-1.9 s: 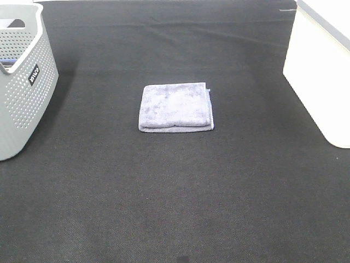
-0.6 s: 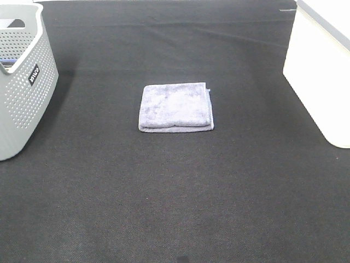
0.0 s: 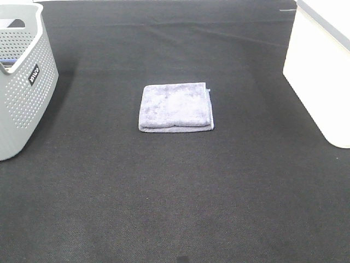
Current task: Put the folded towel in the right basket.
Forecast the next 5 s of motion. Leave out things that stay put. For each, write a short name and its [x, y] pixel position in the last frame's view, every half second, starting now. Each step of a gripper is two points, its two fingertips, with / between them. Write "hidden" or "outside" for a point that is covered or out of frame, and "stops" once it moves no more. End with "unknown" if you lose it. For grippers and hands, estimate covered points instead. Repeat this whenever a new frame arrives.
black robot gripper: outside outside outside outside outside outside outside [226, 39]/[259, 36] [211, 57]/[241, 60] [206, 79]/[233, 88] [200, 99]/[225, 109]

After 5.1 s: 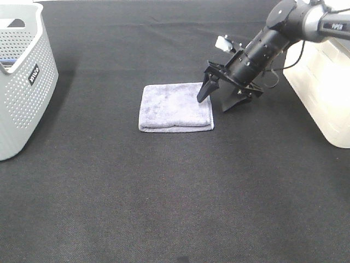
folded lavender towel: [176, 107] [176, 107] [176, 107] [197, 73] [235, 31] [298, 15] [338, 14] hidden hidden hidden hidden
black robot gripper: [199, 102]/[224, 111] [191, 105]/[211, 110] [194, 108]/[200, 106] [205, 56]/[210, 55] [224, 12]/[228, 10] outside outside outside outside outside outside

